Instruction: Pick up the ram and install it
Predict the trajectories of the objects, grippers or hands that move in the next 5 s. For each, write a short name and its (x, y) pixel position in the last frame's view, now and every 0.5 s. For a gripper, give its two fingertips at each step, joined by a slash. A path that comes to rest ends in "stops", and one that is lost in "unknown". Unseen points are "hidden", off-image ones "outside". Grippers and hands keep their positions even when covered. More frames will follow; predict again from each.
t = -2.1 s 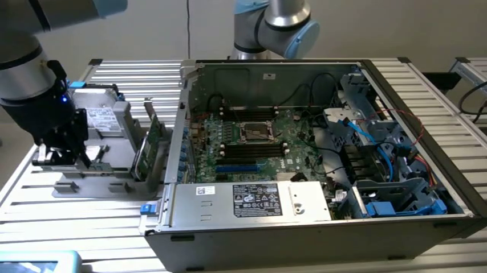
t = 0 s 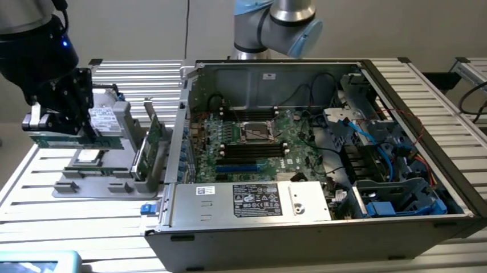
green RAM stick: (78, 143) (89, 139) (100, 135) (111, 131) (123, 127) (137, 125) (151, 124) (164, 123) (177, 122) (189, 119) (202, 117)
gripper: (89, 140)/(88, 142) (99, 135)/(98, 136) (109, 130)/(109, 131) (123, 126)/(122, 128) (137, 124)/(137, 126) (152, 122)/(151, 124) (163, 122)/(163, 123) (176, 121)/(176, 123) (191, 121)/(191, 122) (203, 119)/(203, 120) (215, 116)/(215, 117)

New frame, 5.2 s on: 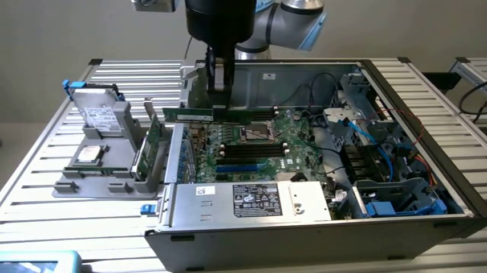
green RAM stick: (207, 116) (218, 112) (229, 107) (239, 104) (247, 101) (252, 98) (254, 95) (255, 93) stops
gripper: (220, 115)/(220, 116) (231, 110)/(231, 111) (241, 106)/(241, 107) (251, 102)/(251, 103) (259, 99)/(259, 100) (264, 95)/(264, 96) (265, 92)/(266, 93) stops

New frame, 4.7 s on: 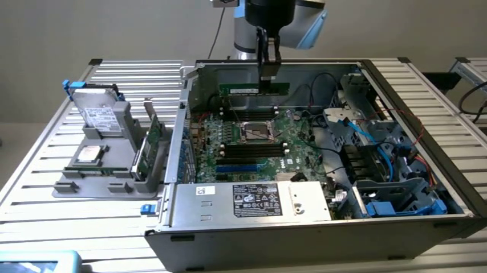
green RAM stick: (254, 89) (254, 92) (254, 95) (253, 97) (254, 100) (254, 103) (254, 107) (254, 110) (255, 113) (255, 115) (256, 117)
gripper: (264, 87)/(264, 88) (263, 90)/(263, 91) (263, 93)/(263, 94) (263, 95)/(263, 96) (263, 98)/(263, 99) (264, 101)/(264, 102) (263, 104)/(264, 105) (264, 108)/(264, 108) (265, 111)/(265, 112) stops

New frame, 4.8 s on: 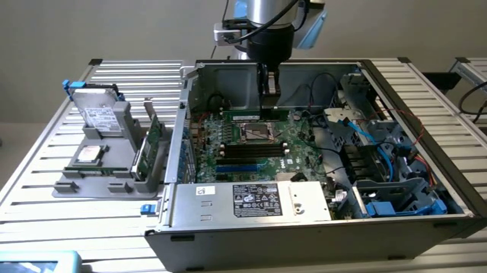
green RAM stick: (256, 116) (255, 118) (255, 120) (255, 122) (255, 125) (255, 128) (255, 130) (255, 133) (255, 135) stops
gripper: (264, 115)/(265, 116) (264, 116)/(264, 117) (264, 119)/(264, 120) (264, 121)/(264, 122) (264, 124)/(265, 124) (264, 126)/(264, 127) (264, 130)/(264, 130) (263, 133)/(263, 133) (263, 135)/(263, 136) stops

